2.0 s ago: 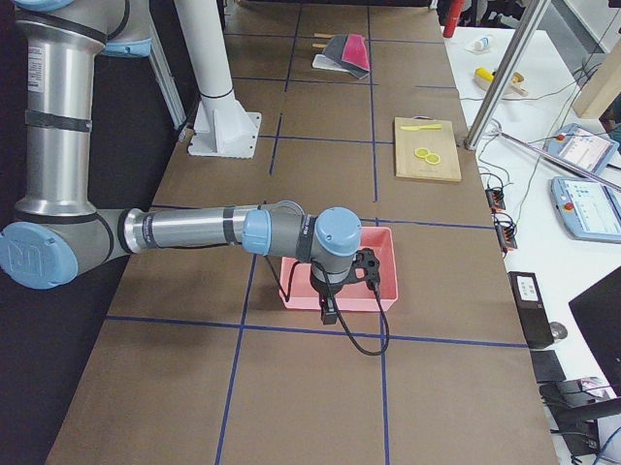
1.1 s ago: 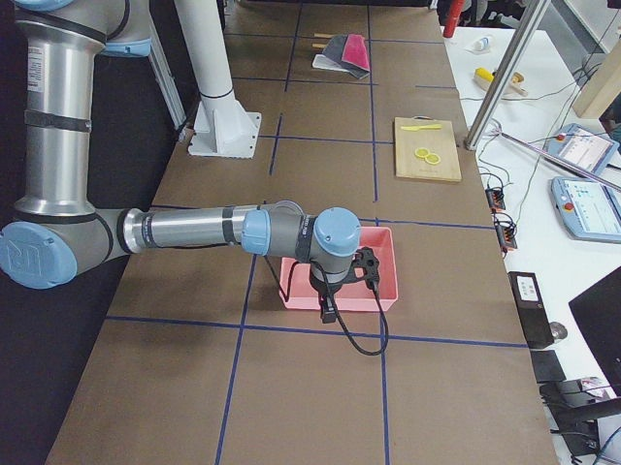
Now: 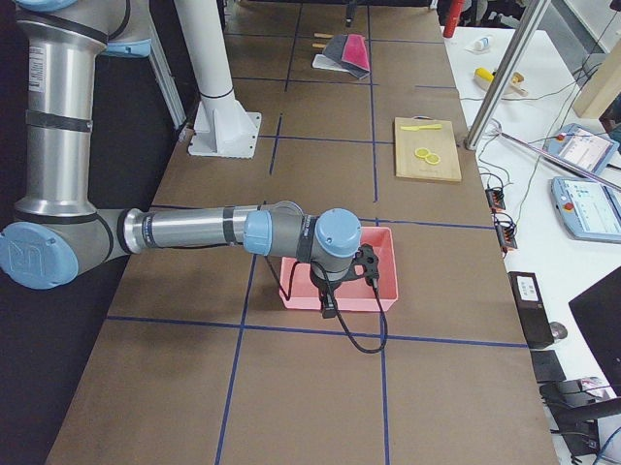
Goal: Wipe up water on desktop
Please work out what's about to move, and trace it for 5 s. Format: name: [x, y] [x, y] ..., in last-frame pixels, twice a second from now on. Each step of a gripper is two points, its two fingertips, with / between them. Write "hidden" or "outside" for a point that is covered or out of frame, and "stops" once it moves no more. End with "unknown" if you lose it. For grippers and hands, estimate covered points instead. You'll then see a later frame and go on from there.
pink and gray cloth: [348, 54] [348, 54] [348, 54] [349, 54] [350, 54] [352, 55] [350, 64] [346, 80] [343, 94] [340, 98] [336, 101]
robot's left gripper: [352, 23]/[349, 29] [353, 34]/[350, 40] [353, 38]/[352, 41] [352, 39]/[352, 39] [352, 36]/[352, 37] [356, 33]/[356, 34] [347, 55]/[347, 55] [338, 68]/[339, 68] [340, 73]/[341, 73] [342, 78]/[343, 78] [338, 82]/[339, 82]
robot's right gripper: [319, 276]/[325, 310] [318, 278]/[323, 312] [318, 280]/[322, 313] [318, 279]/[322, 313] [319, 273]/[325, 306] [327, 236]/[336, 266] [336, 192]/[346, 218] [339, 143]/[349, 165] [327, 115]/[337, 134] [313, 105]/[324, 122] [311, 100]/[322, 117]

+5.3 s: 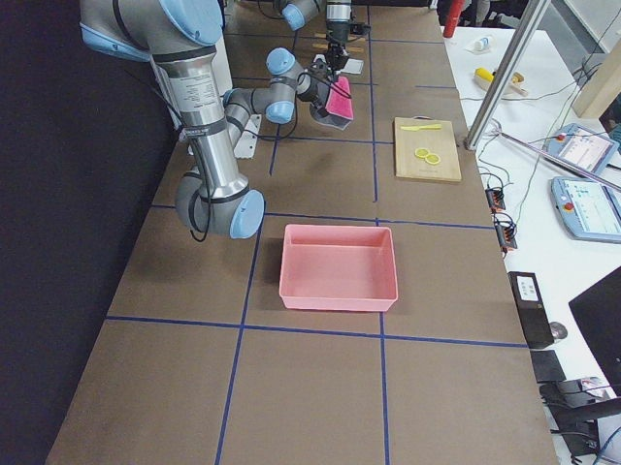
pink and gray cloth: [334, 104] [333, 105] [331, 110] [330, 115] [325, 134] [317, 163] [313, 178] [320, 160] [320, 158] [317, 169] [314, 180]
robot's left gripper: [336, 83]/[336, 83] [334, 84]/[334, 84] [333, 84]/[334, 84] [332, 80]/[339, 82] [344, 64]/[355, 64] [353, 54]/[362, 55] [362, 42]/[370, 43] [365, 31]/[370, 34] [367, 24]/[371, 28] stops
robot's right gripper: [317, 99]/[328, 115] [322, 99]/[332, 113] [325, 107]/[328, 110] [327, 113]/[327, 113] [317, 131]/[318, 132] [305, 170]/[306, 170] [306, 183]/[306, 184] [314, 157]/[314, 157] [314, 168]/[314, 168] [310, 195]/[310, 196] [305, 181]/[305, 181]

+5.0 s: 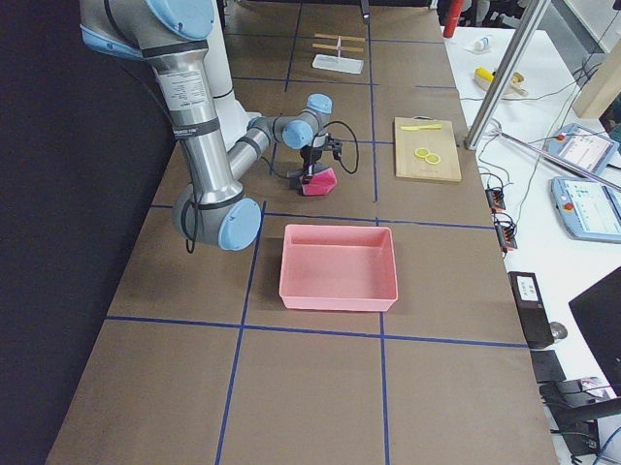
pink and gray cloth: [314, 180] [317, 165] [319, 160] [320, 182] [326, 202] [331, 226] [332, 253] [331, 269] [328, 271] stops
robot's left gripper: [365, 19]/[367, 26] [365, 19]/[367, 25] [365, 19]/[367, 25] [365, 19]/[367, 25] [365, 13]/[366, 20] [364, 10]/[364, 18] [364, 9]/[364, 18] [364, 10]/[364, 18] [363, 9]/[362, 18] outside/[360, 9] outside
robot's right gripper: [305, 181]/[305, 181] [308, 148]/[308, 149] [311, 166]/[310, 167] [308, 197]/[308, 197] [319, 199]/[319, 200] [314, 247]/[314, 248] [318, 273]/[318, 275] [325, 260]/[325, 262] [323, 248]/[326, 264] [340, 243]/[342, 271] [342, 260]/[344, 292]

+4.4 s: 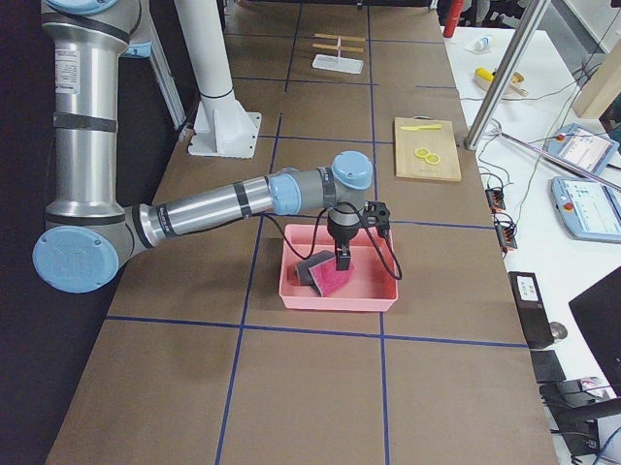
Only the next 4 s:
robot's left gripper: [364, 1]/[361, 11] outside outside outside outside outside outside stops
robot's right gripper: [337, 241]/[340, 269] [342, 258]/[344, 290] [336, 269]/[338, 302] [328, 275]/[330, 308] stops

